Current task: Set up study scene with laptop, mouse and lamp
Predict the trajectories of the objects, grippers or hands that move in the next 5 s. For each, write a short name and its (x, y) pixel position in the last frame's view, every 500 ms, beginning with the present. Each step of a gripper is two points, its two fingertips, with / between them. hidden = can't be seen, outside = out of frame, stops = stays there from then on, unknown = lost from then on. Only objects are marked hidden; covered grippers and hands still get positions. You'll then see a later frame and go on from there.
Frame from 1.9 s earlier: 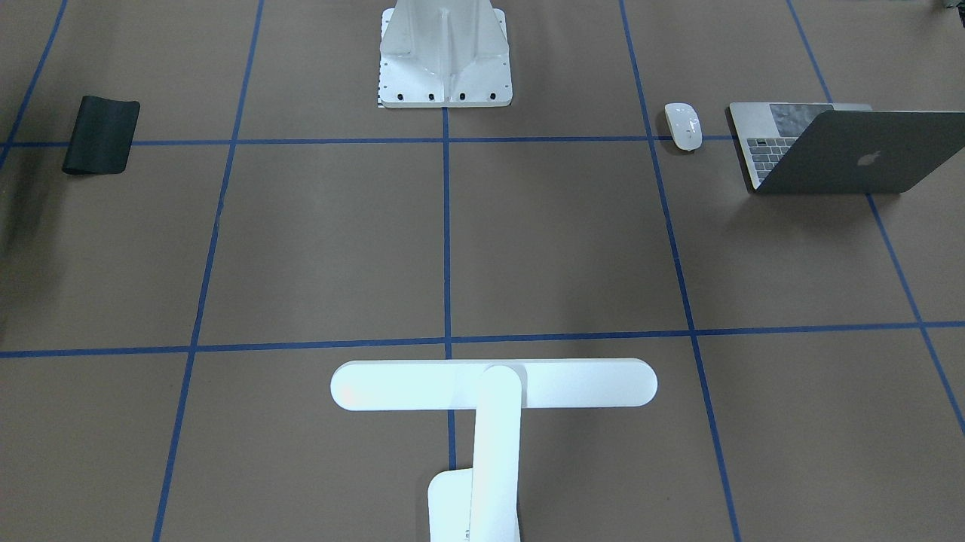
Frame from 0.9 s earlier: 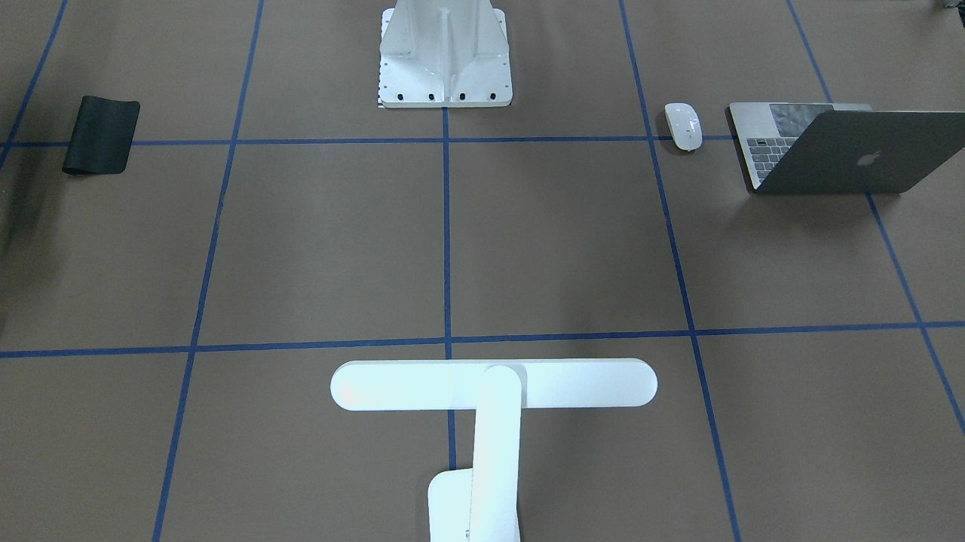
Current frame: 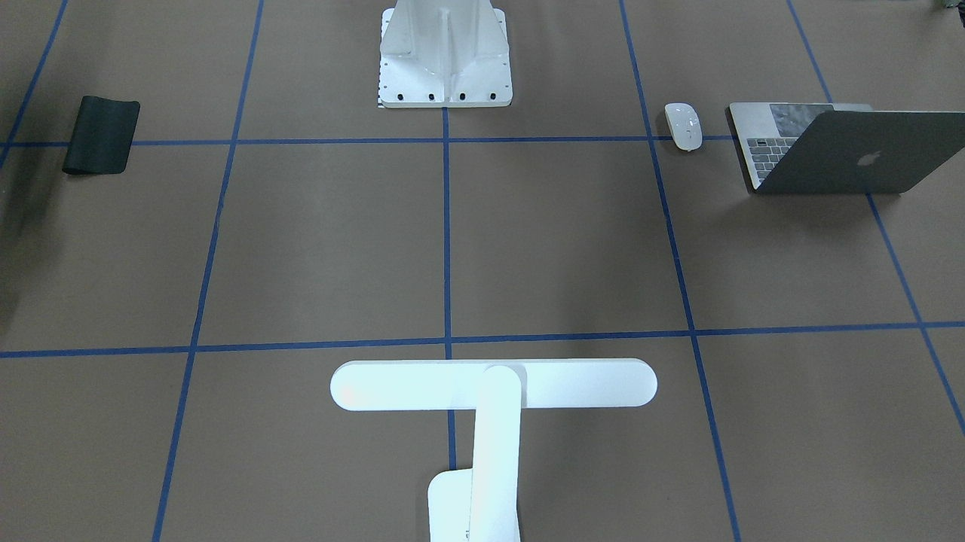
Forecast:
robot's left gripper: outside outside outside outside outside outside (951, 102)/(963, 138) (920, 108)/(932, 144) (903, 112)/(914, 147) (894, 132)/(898, 142) (888, 130)/(889, 132)

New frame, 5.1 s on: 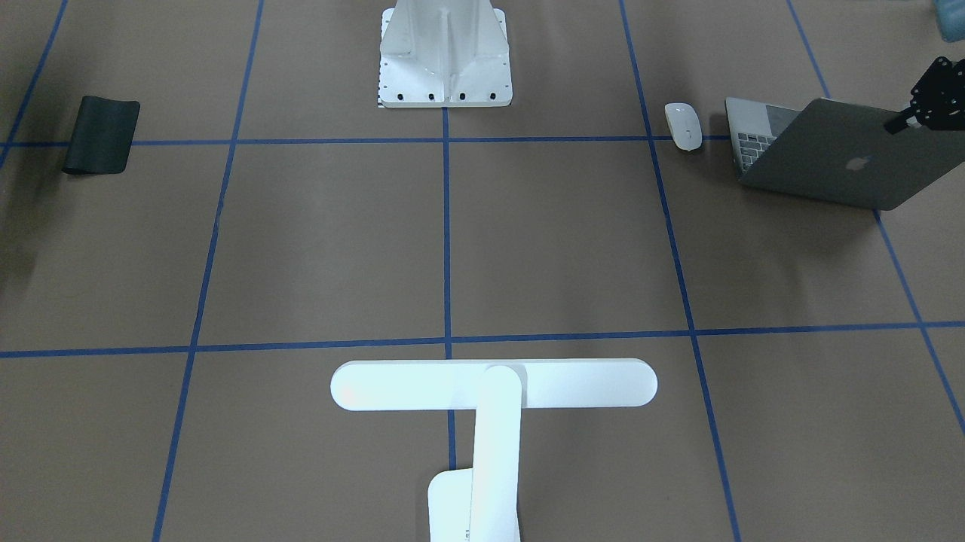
grey laptop: (841, 154) (832, 173) (815, 194) (740, 216) (665, 238) (583, 263) (520, 290) (500, 324) (482, 355) (481, 371) (480, 377)
robot's left gripper: (886, 128)/(886, 130) (883, 137)/(884, 140) (882, 164)/(883, 167) (822, 185)/(822, 188) (692, 211)/(692, 214) (572, 228)/(572, 231) (508, 277)/(507, 280) (483, 332)/(483, 335) (468, 355)/(468, 358) (477, 379)/(477, 381) (478, 381)/(478, 384)

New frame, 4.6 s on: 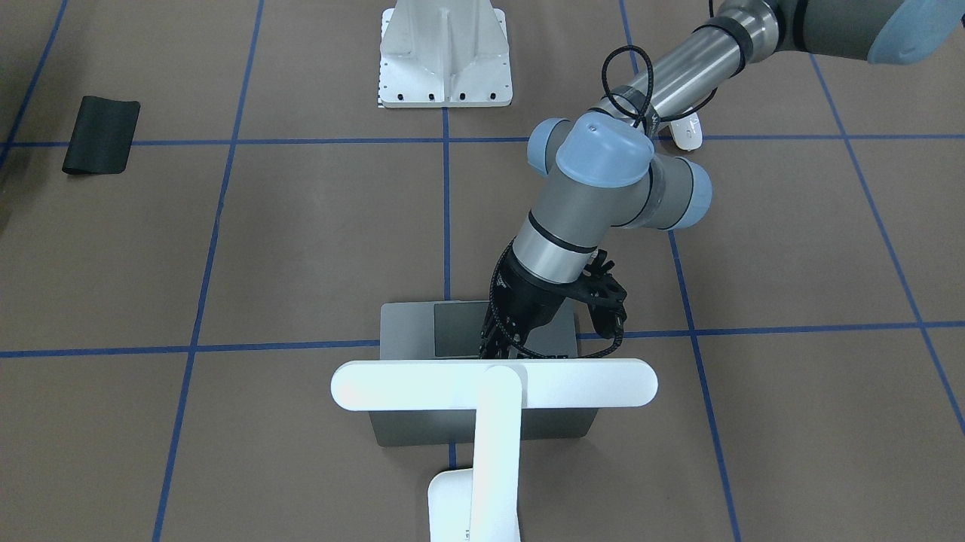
robot's left gripper: (478, 381)/(478, 383) (477, 380)/(477, 384) (486, 338)/(482, 377) (552, 284)/(542, 324) (629, 266)/(607, 295) (634, 258)/(608, 282) (632, 255)/(604, 277) (638, 256)/(609, 276) stops
robot's right gripper: outside outside outside outside (10, 172)/outside (25, 157)/outside (55, 144)/(19, 151) (79, 144)/(44, 151) (96, 150)/(61, 155) stops

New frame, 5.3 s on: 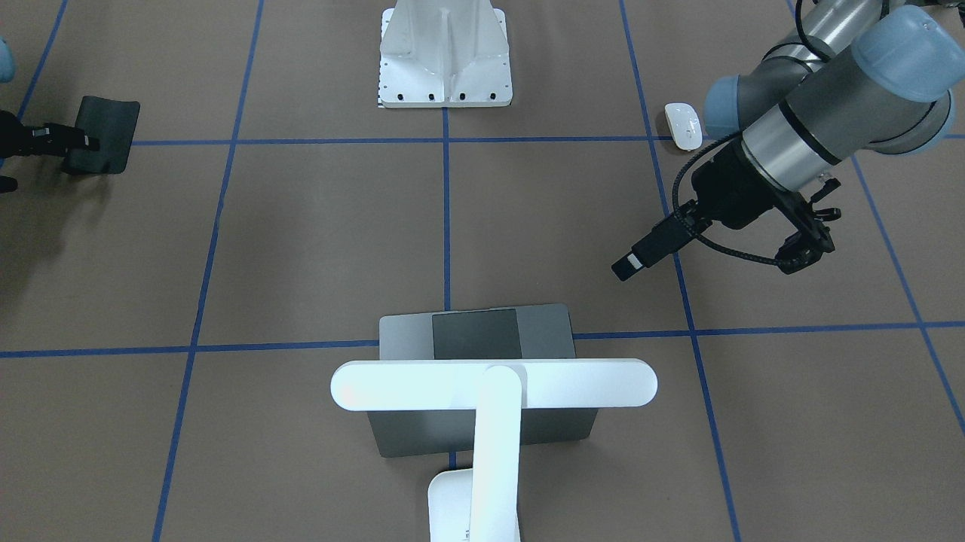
black mouse pad: (101, 135) (107, 135) (112, 135) (118, 136) (122, 143) (133, 171) (144, 202) (155, 232) (172, 259) (189, 287) (206, 312)
robot's left gripper: (646, 254)/(617, 274) (648, 255)/(619, 275) (648, 255)/(619, 275) (677, 257)/(649, 275) (781, 280)/(750, 293) (859, 293)/(822, 302) (854, 274)/(810, 278) (798, 244)/(754, 247) (767, 210)/(723, 212) (736, 179)/(692, 180) (713, 160)/(669, 161)
robot's right gripper: (100, 146)/(69, 152) (98, 147)/(77, 150) (89, 149)/(87, 149) (97, 147)/(96, 147) (96, 146)/(96, 146) (89, 162)/(88, 162) (94, 180)/(93, 180) (124, 219)/(122, 219) (162, 251)/(161, 251) (173, 286)/(172, 286) (183, 307)/(182, 307)

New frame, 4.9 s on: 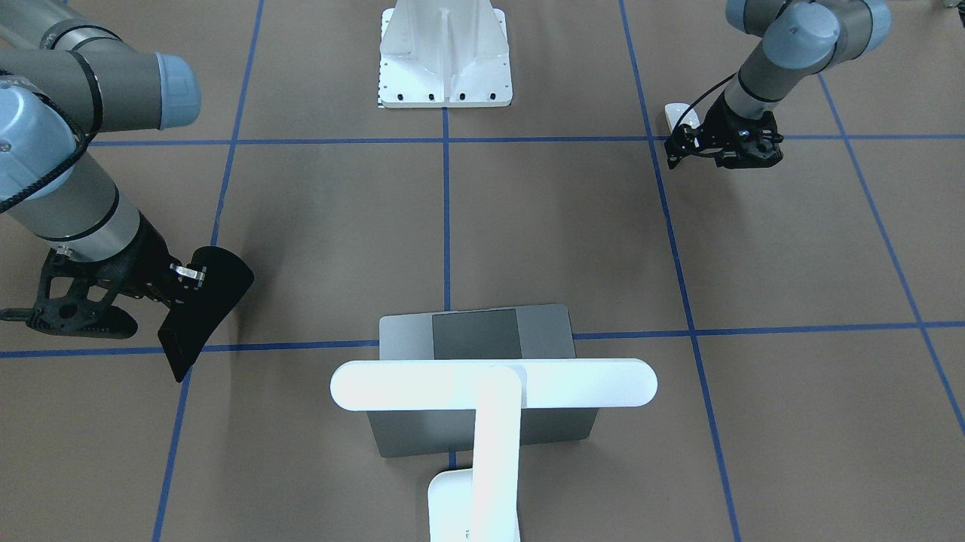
black mouse pad: (202, 307) (220, 326) (238, 341) (258, 351) (284, 361) (305, 387) stops
white computer mouse: (683, 126) (683, 126) (683, 126) (683, 126) (683, 126) (683, 126) (683, 126) (683, 126) (682, 125) (681, 124) (661, 130)
robot's left gripper: (715, 165)/(671, 167) (715, 144)/(671, 144) (722, 133)/(678, 131) (726, 129)/(682, 127) (724, 128)/(681, 125) (724, 127)/(680, 125) (710, 124)/(667, 123) (708, 125)/(665, 125) (704, 129)/(669, 129) (693, 126)/(666, 125) (675, 127)/(648, 125)
robot's right gripper: (180, 302)/(179, 301) (192, 320)/(191, 320) (219, 342)/(217, 342) (249, 351)/(247, 351) (262, 353)/(253, 352) (287, 355)/(229, 350) (283, 351)/(212, 345) (276, 349)/(206, 344) (276, 348)/(206, 343) (222, 350)/(149, 349) (68, 334)/outside

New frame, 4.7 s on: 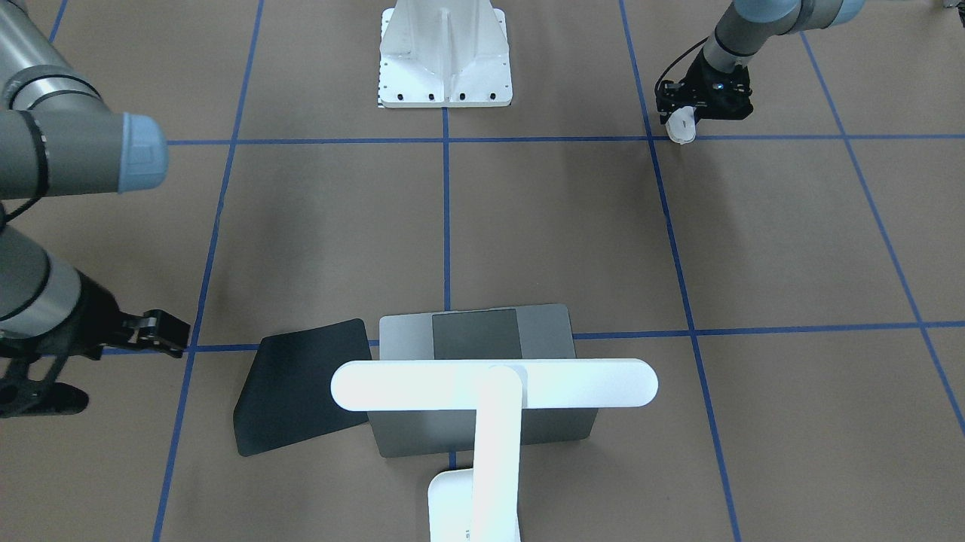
white computer mouse: (680, 123) (643, 137) (605, 151) (553, 167) (501, 184) (451, 225) (401, 268) (366, 294) (347, 317) (350, 334) (353, 350)
robot's left gripper: (686, 123)/(659, 122) (659, 135)/(632, 133) (615, 152)/(585, 150) (564, 159)/(532, 157) (515, 186)/(479, 183) (469, 223)/(431, 221) (418, 271)/(378, 272) (373, 307)/(331, 310) (357, 318)/(313, 321) (360, 313)/(296, 318) (400, 291)/(339, 292)
robot's right gripper: (150, 346)/(75, 349) (2, 319)/outside outside outside outside outside outside outside outside stops

